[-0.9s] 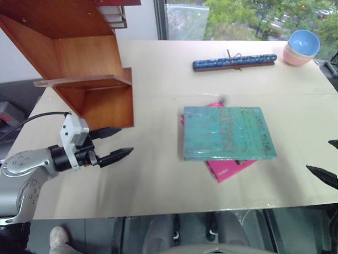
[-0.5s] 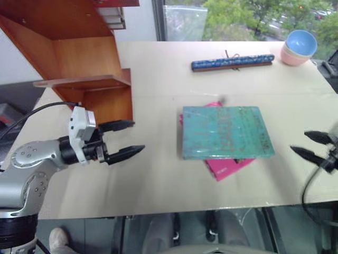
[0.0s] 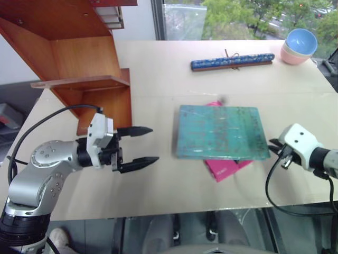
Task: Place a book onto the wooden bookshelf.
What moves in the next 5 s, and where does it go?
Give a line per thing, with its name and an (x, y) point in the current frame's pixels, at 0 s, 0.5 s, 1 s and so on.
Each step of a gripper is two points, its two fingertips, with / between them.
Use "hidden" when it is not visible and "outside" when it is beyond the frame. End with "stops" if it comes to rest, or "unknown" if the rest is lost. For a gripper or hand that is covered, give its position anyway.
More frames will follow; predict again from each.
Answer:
teal book: (221, 132) (208, 133) (197, 133) (200, 133) (203, 133) (202, 127) (204, 121) (209, 126) (210, 127) stops
left gripper: (153, 130)/(160, 158) (154, 144)/(161, 165) (157, 158)/(165, 167) (171, 151)/(177, 151) (185, 145)/(189, 135) (183, 130)/(186, 124) (185, 119)/(187, 114) (190, 123)/(194, 118) (192, 126)/(196, 121) (190, 128)/(193, 122) (192, 135)/(196, 126)
right gripper: (269, 140)/(263, 145) (267, 145)/(259, 155) (270, 141)/(256, 164) (263, 140)/(250, 169) (256, 138)/(243, 174) (252, 137)/(240, 174) (250, 134)/(237, 168) (253, 144)/(238, 175) (259, 149)/(242, 179) (258, 147)/(241, 177) (256, 145)/(239, 176)

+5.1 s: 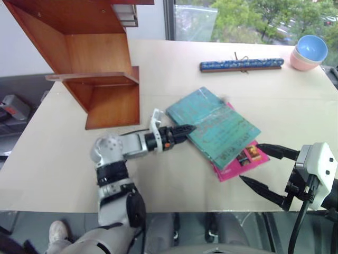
teal book: (212, 126) (213, 126) (214, 126) (217, 124) (200, 104) (225, 56) (129, 25) (69, 47) (69, 69) (89, 67) (92, 66)
pink book: (225, 137) (225, 137) (225, 137) (228, 137) (228, 137) (226, 133) (221, 132) (219, 131) (217, 130) (218, 130) (221, 130)
left gripper: (192, 136)/(196, 127) (188, 130)/(190, 122) (198, 125)/(201, 116) (199, 125)/(202, 121) (186, 105)/(189, 102) (194, 63)/(196, 68) (123, 24)/(120, 33) (60, 42)/(56, 53) (94, 66)/(92, 76) (107, 63)/(120, 88) (169, 101)/(180, 116)
right gripper: (256, 145)/(239, 176) (256, 143)/(239, 174) (256, 142)/(240, 173) (257, 142)/(240, 173) (251, 135)/(234, 165) (250, 128)/(234, 156) (245, 117)/(233, 146) (237, 89)/(224, 121) (233, 69)/(217, 103) (243, 83)/(227, 114) (250, 104)/(236, 131)

